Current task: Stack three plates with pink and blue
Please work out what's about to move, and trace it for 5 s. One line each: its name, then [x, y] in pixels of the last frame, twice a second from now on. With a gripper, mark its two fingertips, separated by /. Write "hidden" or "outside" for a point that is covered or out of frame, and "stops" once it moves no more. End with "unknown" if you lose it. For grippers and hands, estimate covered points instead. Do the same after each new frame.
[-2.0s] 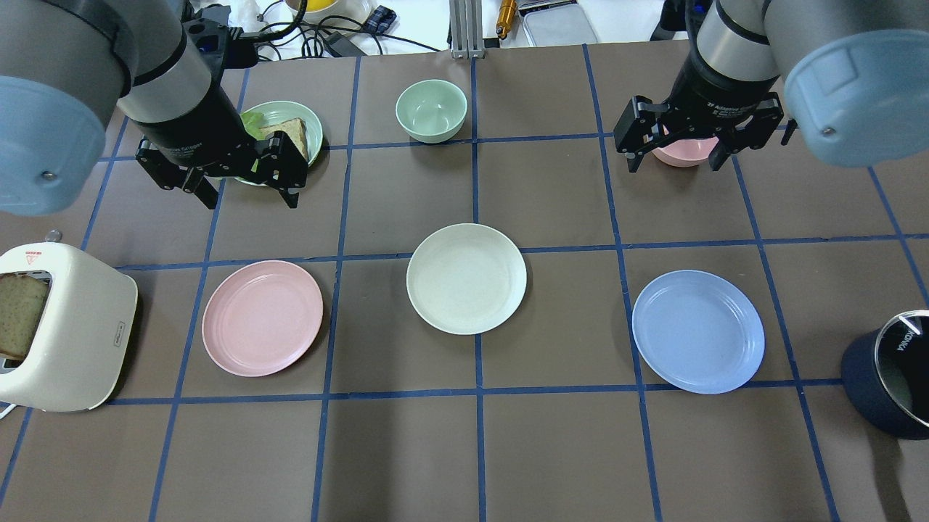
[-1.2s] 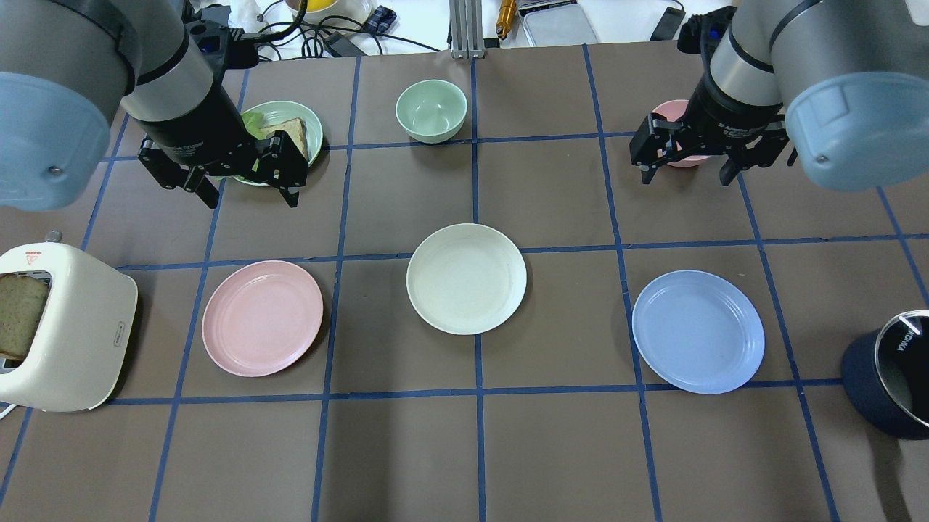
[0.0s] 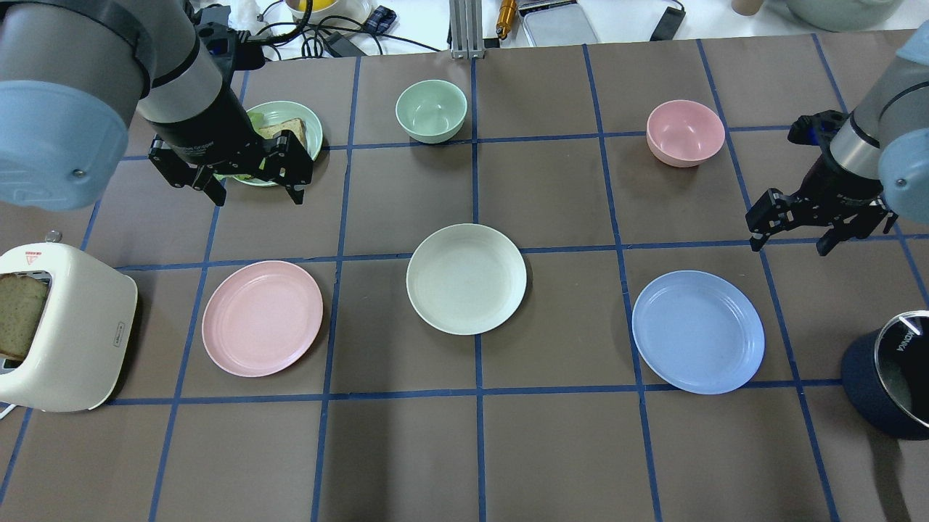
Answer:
blue plate: [698, 331] [698, 331] [698, 331] [698, 331] [698, 331] [698, 329] [691, 308] [687, 296] stops
robot's left gripper: [227, 200]/[299, 198] [241, 196]/[309, 194] [259, 198]/[323, 195] [286, 220]/[346, 217] [303, 274]/[344, 271] [300, 299]/[336, 296] [302, 308]/[331, 305] [296, 308]/[322, 306] [303, 304]/[326, 302] stops
robot's right gripper: [756, 245]/[818, 250] [758, 274]/[815, 281] [738, 290]/[788, 296] [731, 305]/[775, 311] [736, 309]/[768, 313] [740, 310]/[765, 313] [748, 312]/[754, 313] [753, 312]/[753, 312] [759, 306]/[759, 306] [771, 292]/[771, 292] [784, 275]/[784, 275]

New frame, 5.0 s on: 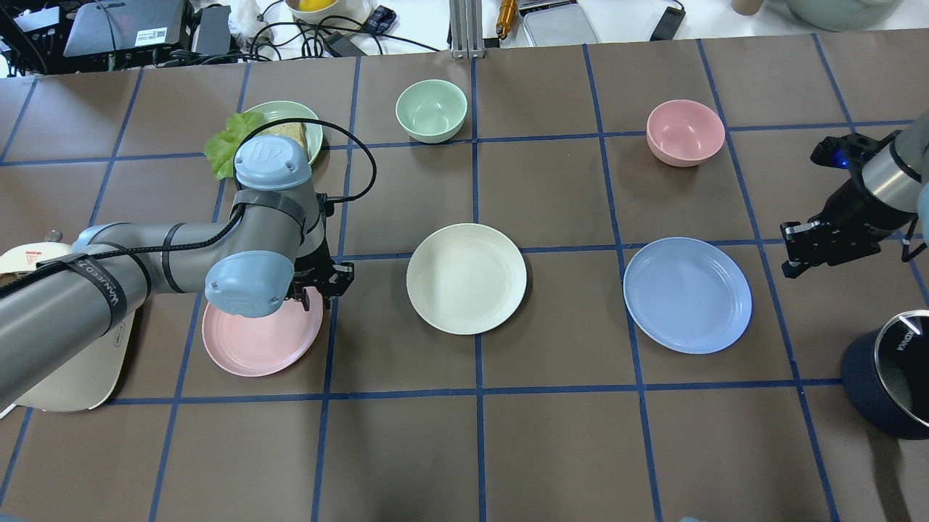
pink plate: [263, 318] [262, 318] [260, 319] [269, 310] [278, 300] [327, 275] [384, 253] [431, 245] [455, 256] [463, 270] [462, 275]
blue plate: [687, 296] [687, 296] [687, 296] [687, 296] [687, 296] [690, 298] [700, 287] [711, 268] [717, 259] stops
robot's left gripper: [308, 307]/[327, 306] [310, 311]/[328, 310] [314, 316]/[325, 315] [320, 315]/[323, 314] [333, 296]/[335, 296] [379, 264]/[381, 264] [447, 237]/[450, 237] [487, 229]/[489, 229] [515, 240]/[517, 240] [516, 256]/[518, 255] [515, 259]/[517, 259]
robot's right gripper: [785, 273]/[786, 273] [787, 268]/[788, 268] [765, 289]/[769, 290] [740, 301]/[775, 305] [735, 306]/[769, 311] [749, 310]/[752, 310] [762, 291]/[764, 292] [775, 274]/[777, 274] [783, 262]/[785, 263] stops

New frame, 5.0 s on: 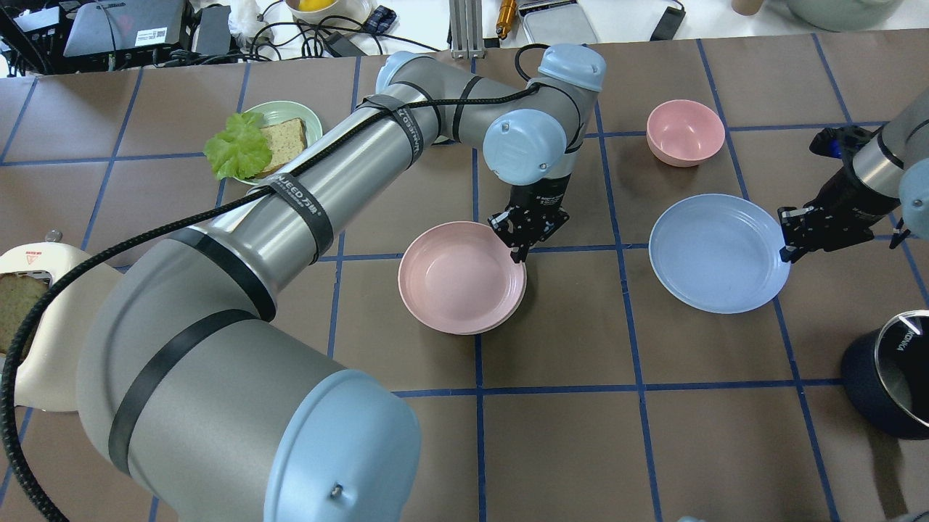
blue plate: [718, 252] [717, 251] [717, 250] [717, 249] [709, 248] [656, 248] [586, 248] [516, 248] [476, 259] stops
robot's left gripper: [515, 259]/[517, 259] [515, 260]/[517, 260] [515, 258]/[516, 258] [512, 257]/[517, 256] [500, 242]/[536, 232] [492, 191]/[538, 178] [450, 138]/[504, 127] [389, 102]/[453, 93] [309, 77]/[376, 73] [278, 66]/[344, 68] [269, 94]/[335, 96]
robot's right gripper: [784, 257]/[786, 258] [783, 256]/[785, 256] [783, 254]/[785, 254] [782, 253]/[784, 253] [777, 254]/[779, 254] [745, 247]/[747, 248] [664, 246]/[666, 247] [582, 259]/[584, 259] [532, 274]/[534, 275] [534, 264]/[547, 269] [558, 193]/[613, 207]

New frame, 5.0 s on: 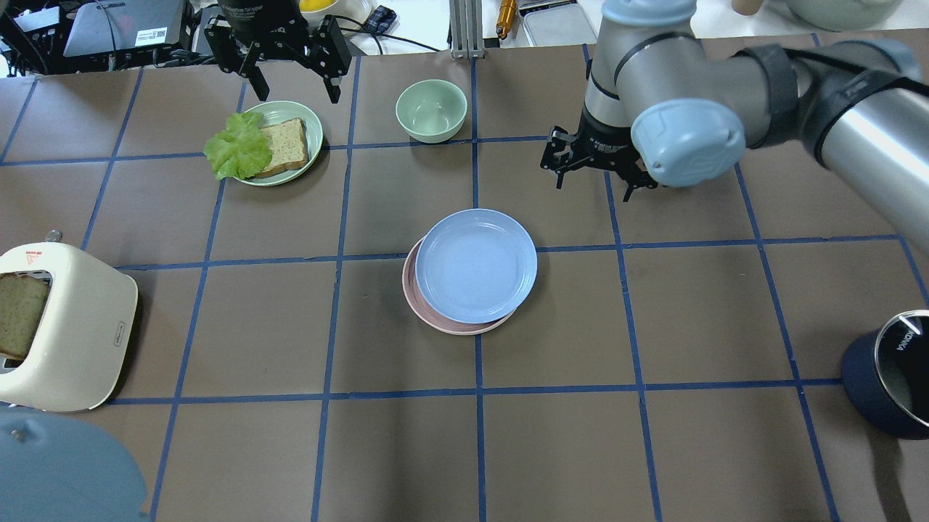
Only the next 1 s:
robot's left gripper: [268, 97]/[334, 99] [255, 123]/[322, 126] [239, 128]/[311, 131]
robot's right gripper: [562, 187]/[619, 200] [624, 126]/[697, 128] [674, 107]/[753, 100]

